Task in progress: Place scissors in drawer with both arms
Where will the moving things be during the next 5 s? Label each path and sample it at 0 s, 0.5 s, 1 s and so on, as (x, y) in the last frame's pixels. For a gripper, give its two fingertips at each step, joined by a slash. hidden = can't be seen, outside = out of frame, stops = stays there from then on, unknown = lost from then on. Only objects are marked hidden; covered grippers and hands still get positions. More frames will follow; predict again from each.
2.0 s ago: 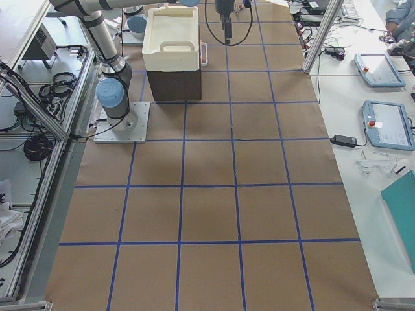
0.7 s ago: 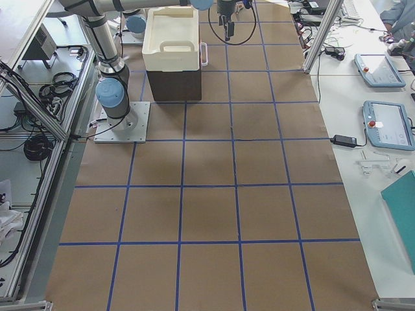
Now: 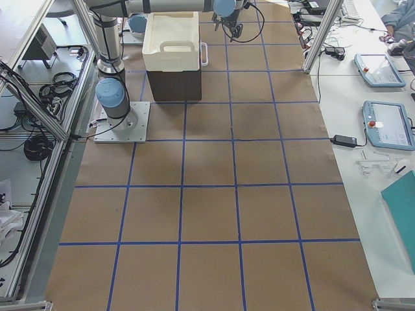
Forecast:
robot's left gripper: outside outside outside outside outside (239, 1)/(227, 2) (241, 7)/(229, 7) (243, 10)/(231, 11) (243, 12)/(232, 13) stops
robot's right gripper: (217, 32)/(231, 41) (215, 36)/(231, 42) (210, 41)/(225, 46) (209, 48)/(223, 51) (207, 51)/(221, 55) (206, 53)/(219, 57) (205, 55)/(218, 59) (204, 56)/(217, 60) (204, 58)/(216, 62) (206, 59)/(217, 62) (211, 59)/(219, 61)

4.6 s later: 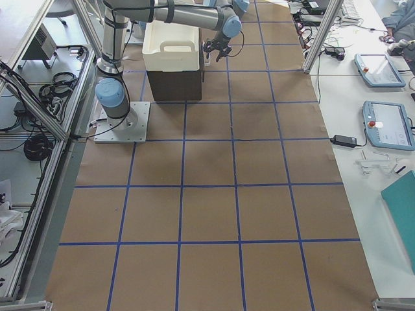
wooden drawer with white handle: (189, 57) (195, 57) (201, 56) (206, 56) (211, 57) (215, 57) stops
robot's left gripper: (242, 13)/(232, 13) (242, 13)/(233, 14) (240, 14)/(235, 14) (241, 10)/(236, 11) (242, 6)/(238, 7) (243, 1)/(239, 1) outside outside outside outside/(233, 0) (234, 11)/(229, 12)
robot's right gripper: (207, 59)/(216, 62) (212, 59)/(220, 61) (220, 58)/(228, 59) (226, 57)/(234, 58) (231, 56)/(239, 57) (235, 57)/(243, 57) (238, 56)/(246, 56) (239, 56)/(249, 56) (241, 41)/(258, 43) (230, 28)/(247, 35) (220, 25)/(230, 37)

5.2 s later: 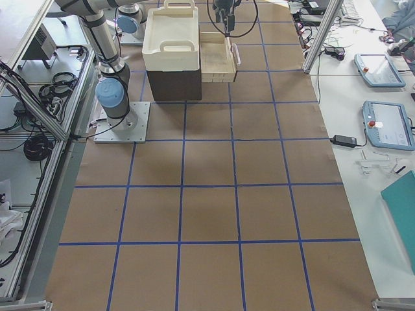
orange-handled scissors: (225, 20) (223, 27) (221, 35) (220, 42) (219, 54) stops
robot's left gripper: (232, 16)/(227, 16) (226, 26)/(220, 27) (223, 34)/(218, 35) (223, 40)/(217, 41) (228, 34)/(214, 37) (235, 22)/(220, 26) (240, 3)/(229, 9) outside outside outside outside

